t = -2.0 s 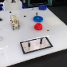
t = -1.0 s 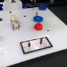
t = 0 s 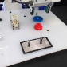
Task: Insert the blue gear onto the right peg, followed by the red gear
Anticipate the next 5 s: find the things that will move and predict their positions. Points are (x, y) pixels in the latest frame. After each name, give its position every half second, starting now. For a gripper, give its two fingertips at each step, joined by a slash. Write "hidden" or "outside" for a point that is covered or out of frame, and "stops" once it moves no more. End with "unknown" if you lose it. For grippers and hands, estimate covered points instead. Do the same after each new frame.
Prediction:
blue gear: (38, 19) (38, 19) (38, 19) (38, 19) (39, 18) (41, 16) (44, 15) (46, 19) (47, 27) (44, 34) (42, 38)
robot gripper: (33, 14)/(47, 12) (31, 20)/(45, 18) (32, 21)/(45, 19) (33, 21)/(44, 20) (35, 20)/(45, 19) (36, 19)/(47, 17) (38, 18)/(51, 16) (39, 21)/(53, 19) (40, 30)/(54, 28) (37, 38)/(52, 35) (35, 41)/(50, 38)

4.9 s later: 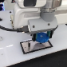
blue gear: (42, 38) (42, 38) (42, 37) (42, 37) (42, 37) (43, 37) (43, 38) (43, 38) (43, 38) (42, 40) (42, 42)
robot gripper: (35, 41)/(50, 38) (35, 41)/(50, 39) (34, 40)/(49, 37) (34, 40)/(49, 38) (34, 40)/(49, 38) (36, 40)/(51, 37) (35, 41)/(50, 39) (35, 42)/(50, 39) (35, 42)/(50, 39) (35, 43)/(50, 41) (35, 45)/(49, 42)

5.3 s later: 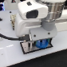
red gear: hidden hidden (39, 27) (39, 27) (39, 27) (39, 27) (39, 26) (40, 25) (43, 24) (45, 27) (46, 33)
robot gripper: (35, 46)/(49, 43) (33, 43)/(52, 40) (34, 36)/(53, 33) (33, 30)/(51, 27) (32, 29)/(48, 26) (31, 29)/(46, 27) (33, 29)/(45, 27) (35, 27)/(45, 26) (38, 26)/(48, 25) (39, 30)/(51, 28) (40, 36)/(51, 34)

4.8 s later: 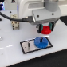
red gear: (46, 30) (45, 37) (45, 39) (44, 37) (44, 37) (44, 37) (44, 36) (43, 37) stops
robot gripper: (40, 33)/(52, 31) (39, 40)/(51, 38) (39, 42)/(51, 39) (38, 40)/(50, 37) (38, 40)/(49, 38) (38, 40)/(50, 37) (38, 39)/(50, 37) (37, 40)/(49, 38) stops

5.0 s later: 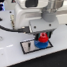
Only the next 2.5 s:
red gear: (43, 38) (44, 37) (44, 36) (44, 36) (43, 39) (42, 41)
robot gripper: (37, 40)/(49, 38) (38, 40)/(49, 38) (38, 39)/(50, 37) (38, 39)/(50, 37) (37, 41)/(48, 39) (36, 43)/(48, 41)

